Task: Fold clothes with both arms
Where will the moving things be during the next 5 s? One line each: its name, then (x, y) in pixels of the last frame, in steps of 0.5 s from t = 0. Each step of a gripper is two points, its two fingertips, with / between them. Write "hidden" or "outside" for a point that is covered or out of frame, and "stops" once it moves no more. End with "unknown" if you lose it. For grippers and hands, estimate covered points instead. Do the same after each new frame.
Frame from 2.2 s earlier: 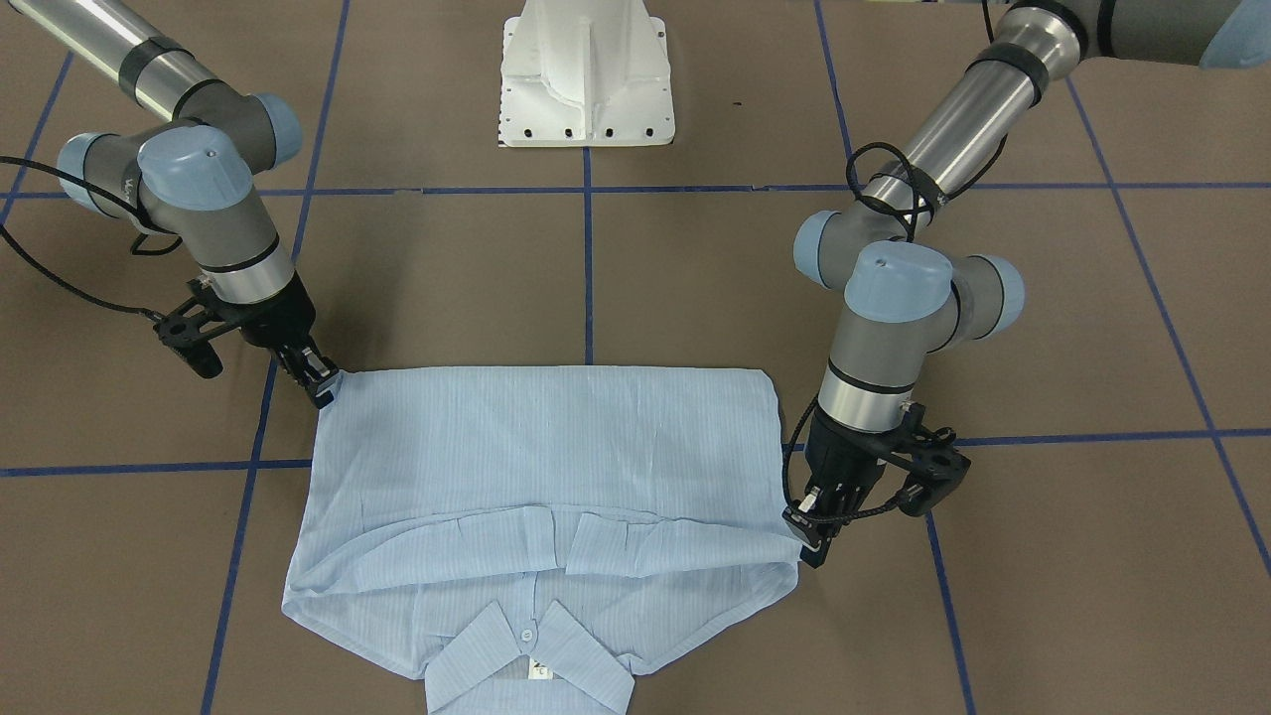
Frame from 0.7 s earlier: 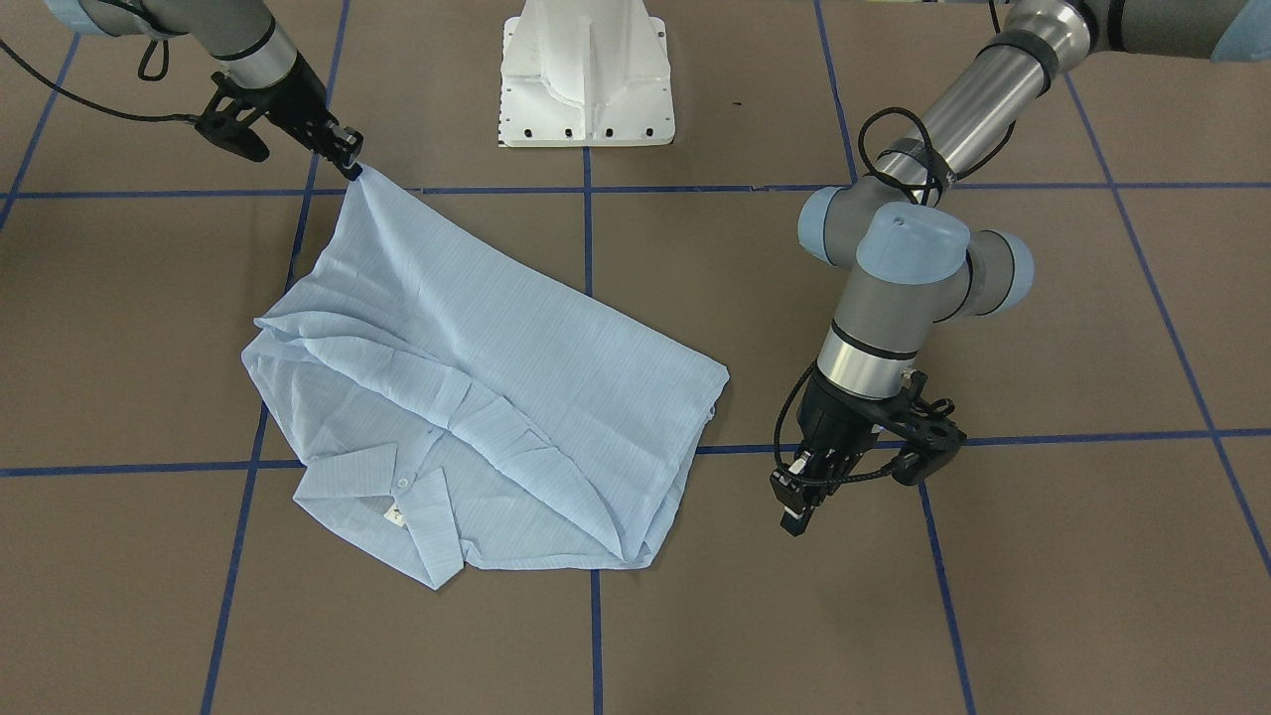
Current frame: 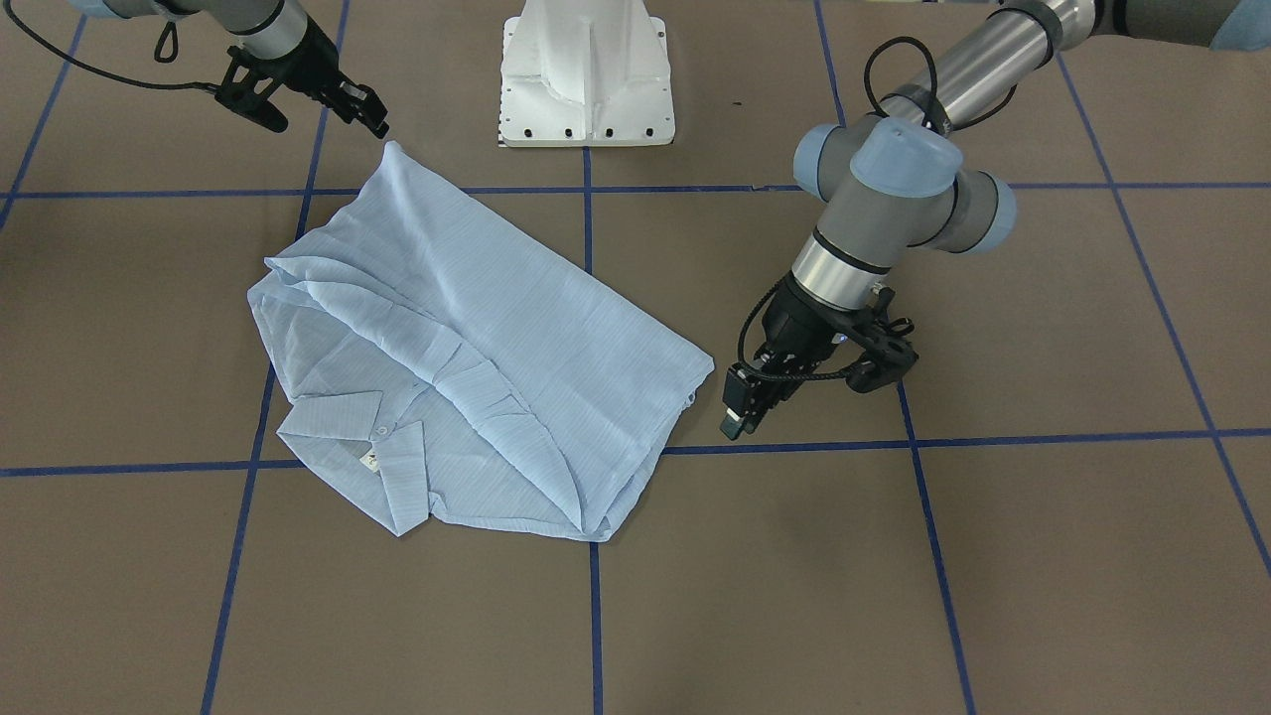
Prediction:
light blue collared shirt: (471, 365) (471, 365) (471, 365) (471, 365) (471, 365) (477, 369) (486, 375) (496, 382) (534, 414) (583, 456) (614, 483)
robot's left gripper: (740, 431)/(730, 435) (699, 354)/(681, 363) (696, 330)/(674, 342) (686, 322)/(664, 333) (681, 322)/(658, 333) (682, 332)/(660, 343) (680, 341)/(661, 350) (686, 370)/(686, 370) (748, 481)/(748, 481) (787, 599)/(787, 599) (800, 562)/(773, 571)
robot's right gripper: (381, 137)/(353, 124) (313, 227)/(268, 202) (293, 280)/(247, 255) (291, 292)/(246, 265) (290, 293)/(245, 266) (290, 293)/(245, 267) (288, 297)/(244, 270) (290, 299)/(246, 272) (291, 298)/(247, 270) (295, 296)/(250, 269) (354, 295)/(306, 274)

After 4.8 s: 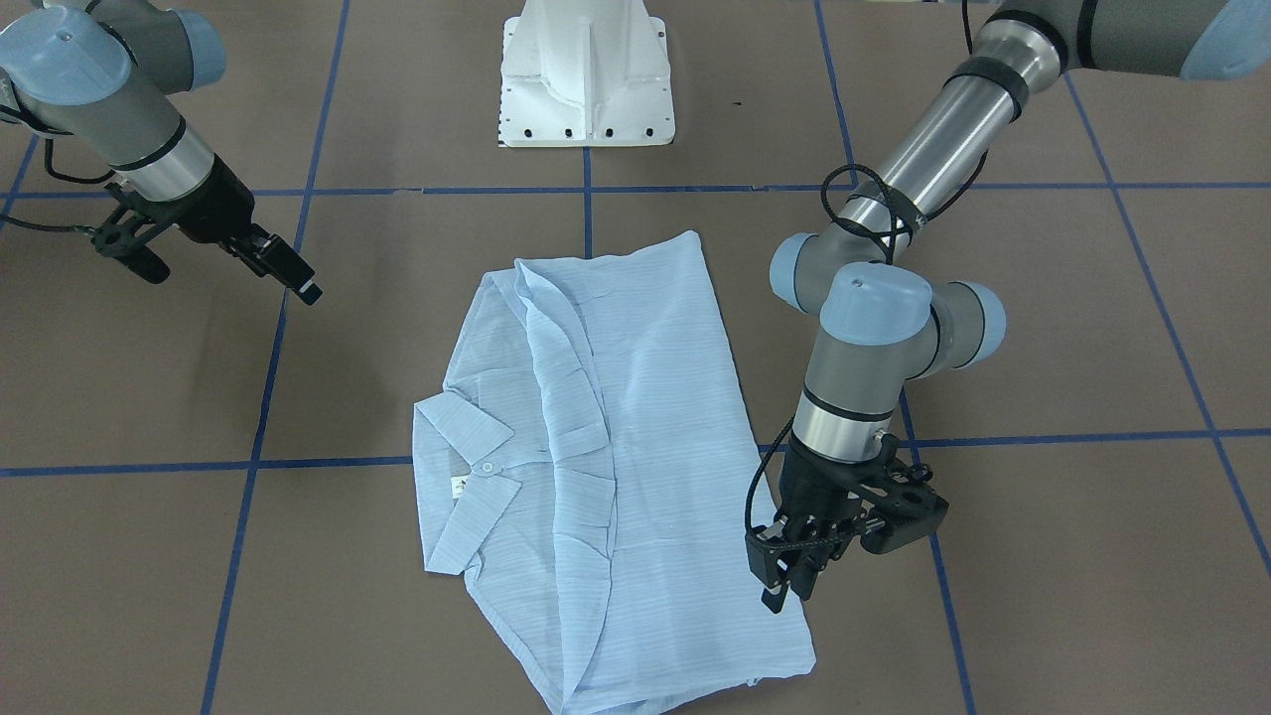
robot's left gripper: (799, 595)/(773, 605) (832, 489)/(805, 491) (878, 431)/(851, 431) (901, 417)/(874, 417) (901, 416)/(874, 416) (900, 417)/(873, 416) (893, 415)/(866, 415) (890, 412)/(863, 411) (887, 393)/(861, 390) stops
robot's right gripper: (317, 298)/(272, 274) (440, 286)/(385, 270) (543, 279)/(474, 285) (581, 295)/(518, 318) (577, 308)/(518, 333) (550, 315)/(491, 341) (471, 319)/(409, 345) (440, 306)/(375, 332) (504, 334)/(438, 358) (537, 354)/(472, 377) (523, 367)/(457, 389)

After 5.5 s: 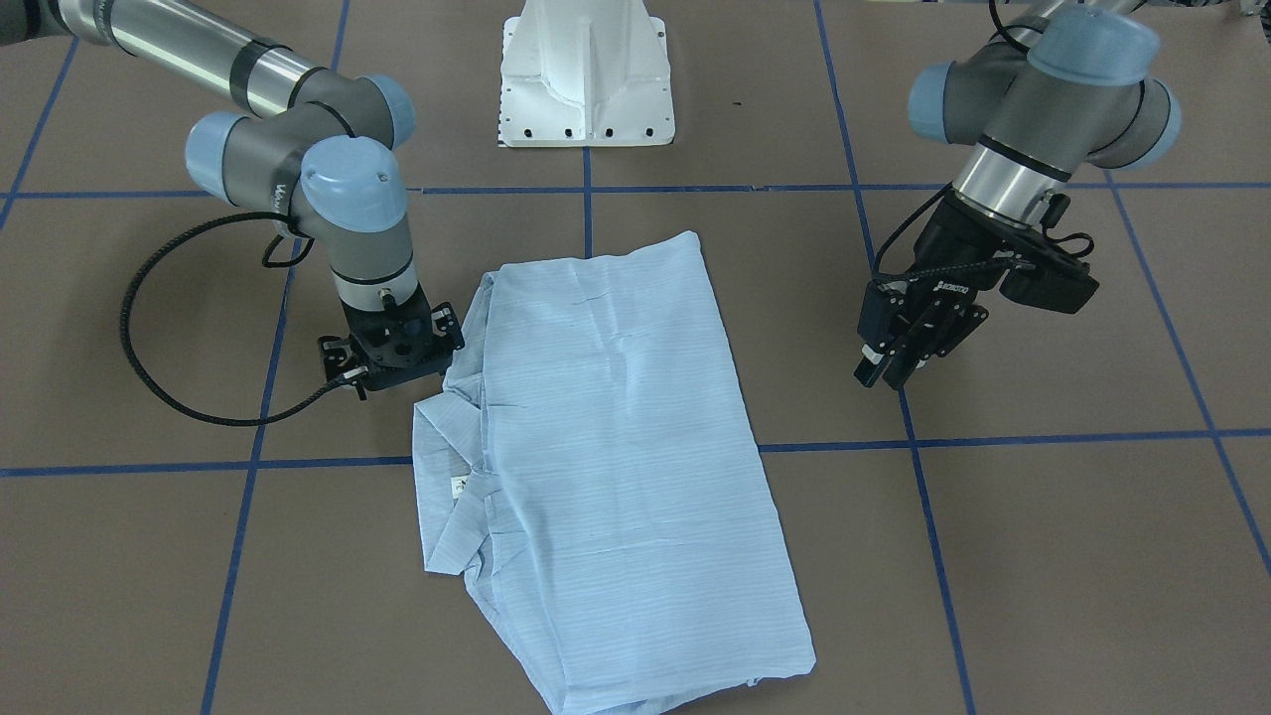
light blue collared shirt: (614, 483) (614, 483) (614, 483) (614, 483) (614, 483) (614, 483) (613, 481) (607, 469) (601, 458) (596, 449) (596, 448)
robot's left gripper: (889, 386)/(863, 384) (889, 386)/(862, 383) (890, 386)/(864, 383) (891, 387)/(864, 384) (891, 387)/(865, 384) (891, 387)/(865, 384) (892, 387)/(865, 384) (885, 380)/(860, 379) (806, 300)/(785, 302) (745, 234)/(707, 241) (722, 213)/(681, 223)
robot's right gripper: (440, 372)/(369, 395) (439, 356)/(364, 372) (512, 318)/(449, 306) (525, 296)/(478, 271) (520, 295)/(481, 267) (513, 295)/(484, 274) (504, 285)/(502, 284) (507, 271)/(506, 271) (508, 242)/(508, 242) stops

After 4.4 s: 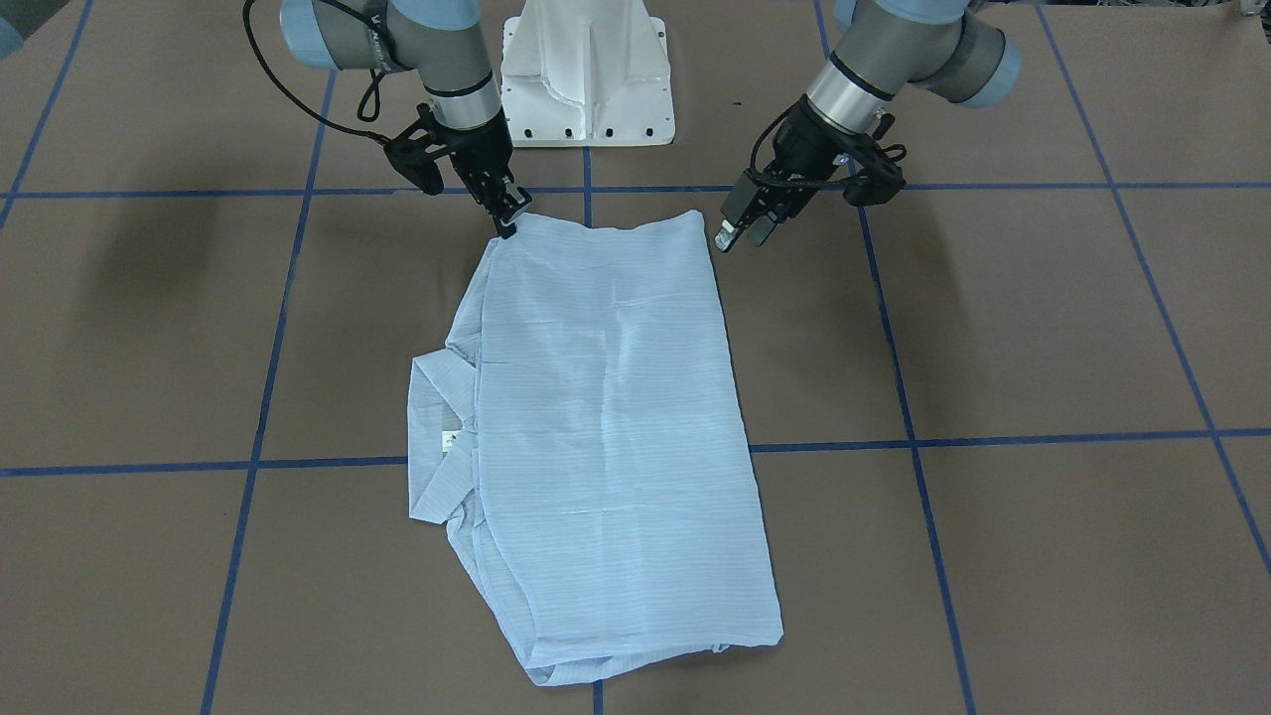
light blue collared shirt: (596, 449) (596, 448) (596, 448) (596, 447) (595, 445) (594, 443) (589, 438) (587, 449) (586, 461) (590, 478) (594, 493)
robot's left gripper: (751, 245)/(720, 250) (727, 216)/(686, 226) (710, 213)/(674, 223) (702, 220)/(676, 227) (693, 225)/(682, 228) (685, 225)/(685, 225) (668, 188)/(668, 188) (679, 204)/(678, 204) (709, 334)/(709, 334) (737, 446)/(736, 446) (760, 527)/(759, 528)
robot's right gripper: (508, 236)/(508, 236) (503, 235)/(503, 235) (502, 234)/(501, 234) (502, 234)/(502, 234) (502, 234)/(502, 234) (502, 233)/(502, 232) (490, 201)/(489, 201) (479, 225)/(478, 225) (480, 336)/(479, 336) (496, 458)/(495, 458) (497, 532)/(496, 531)

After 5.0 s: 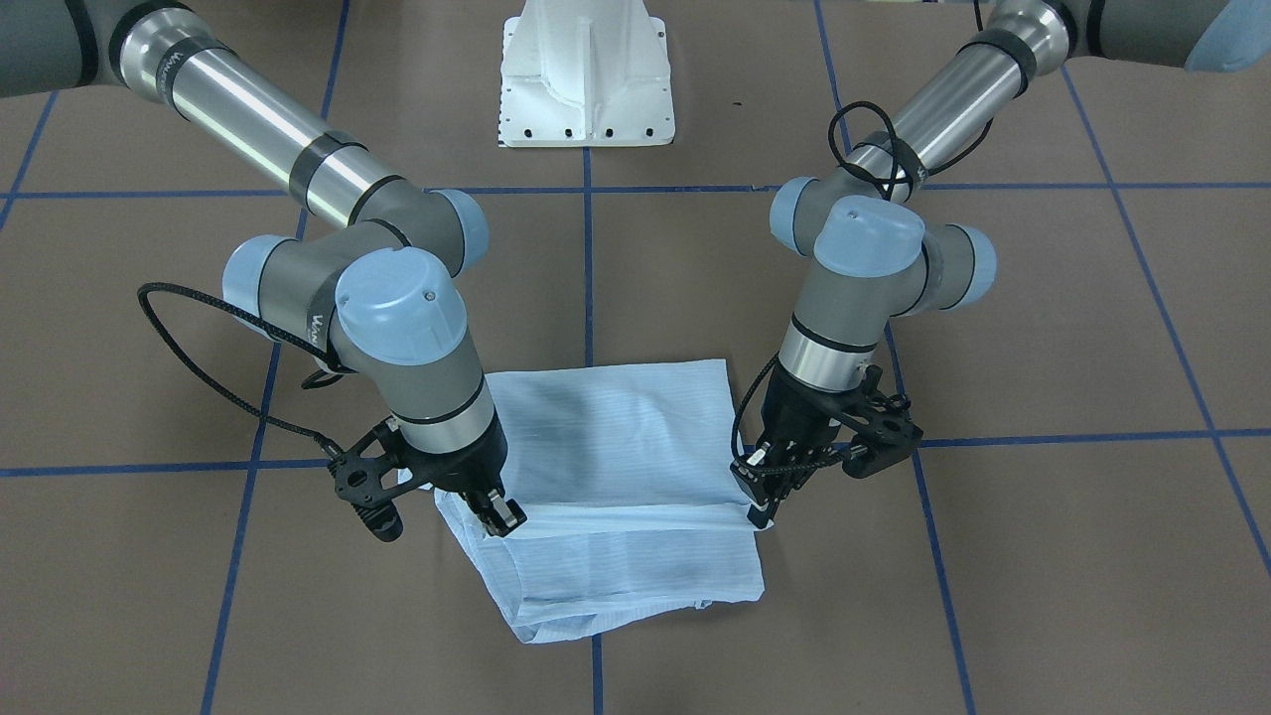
robot's left gripper: (758, 523)/(758, 523) (761, 555)/(761, 555) (767, 566)/(764, 567) (810, 561)/(758, 583) (864, 536)/(796, 542) (1067, 505)/(987, 484) outside/(1227, 439) outside outside outside outside
robot's right gripper: (497, 527)/(496, 526) (503, 563)/(502, 562) (510, 581)/(500, 571) (505, 613)/(451, 569) (384, 587)/(313, 557) (125, 566)/(35, 553) outside outside outside outside outside

